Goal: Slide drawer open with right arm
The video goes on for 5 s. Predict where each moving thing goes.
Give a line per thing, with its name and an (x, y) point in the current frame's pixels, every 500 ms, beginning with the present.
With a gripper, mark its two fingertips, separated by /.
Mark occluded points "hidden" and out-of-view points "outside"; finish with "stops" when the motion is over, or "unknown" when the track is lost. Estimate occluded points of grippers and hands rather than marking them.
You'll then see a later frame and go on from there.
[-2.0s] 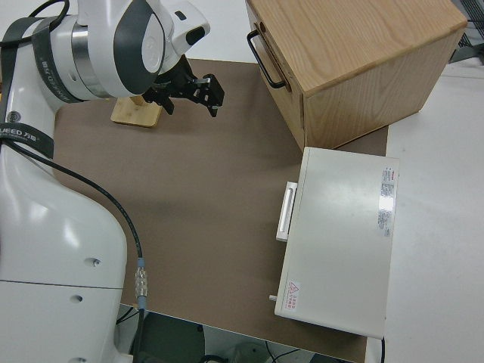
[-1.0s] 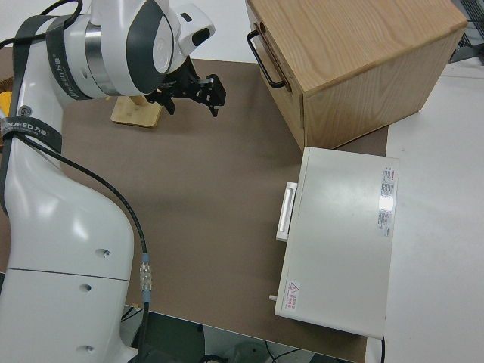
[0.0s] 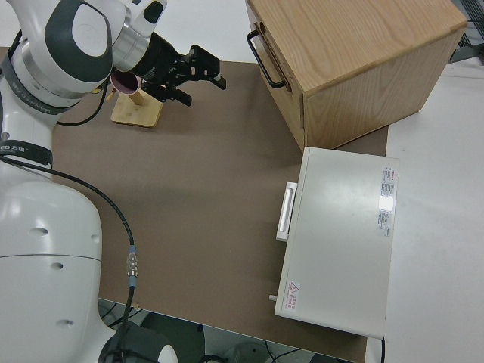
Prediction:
black two-finger gripper: (225, 86)/(190, 103) (216, 56)/(198, 88) (219, 47)/(209, 82) (223, 41)/(221, 76) (232, 42)/(234, 75) (240, 44)/(244, 74) (248, 43)/(252, 72) (254, 45)/(258, 68) (260, 48)/(263, 63) (265, 51)/(268, 58) (264, 52)/(266, 58)

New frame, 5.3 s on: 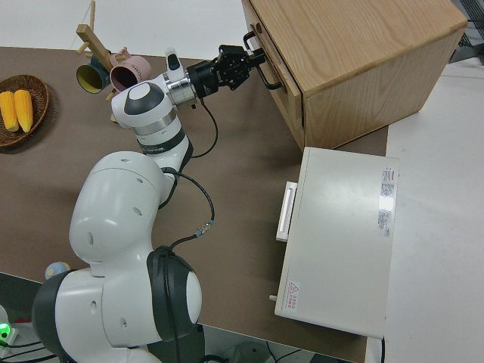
wooden drawer with black handle: (318, 44) (282, 60) (245, 77) (234, 82) (224, 87) stops
small green carton: hidden hidden (226, 101) (215, 106) (205, 111) stops
black two-finger gripper: (262, 53)/(265, 58) (225, 70)/(227, 75) (188, 87)/(190, 92) (177, 92)/(179, 97) (166, 97)/(168, 102) (155, 96)/(161, 107) (145, 94)/(154, 111) (136, 92)/(147, 115) (128, 100)/(128, 120) (120, 108)/(110, 124) (118, 115)/(98, 127)

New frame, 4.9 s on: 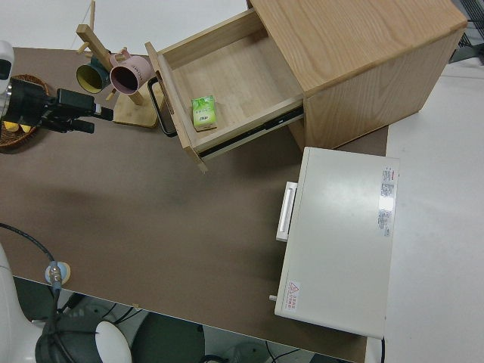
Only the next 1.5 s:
black two-finger gripper: (113, 115)/(94, 128) (155, 115)/(123, 123) (198, 115)/(153, 117) (224, 121)/(178, 121)

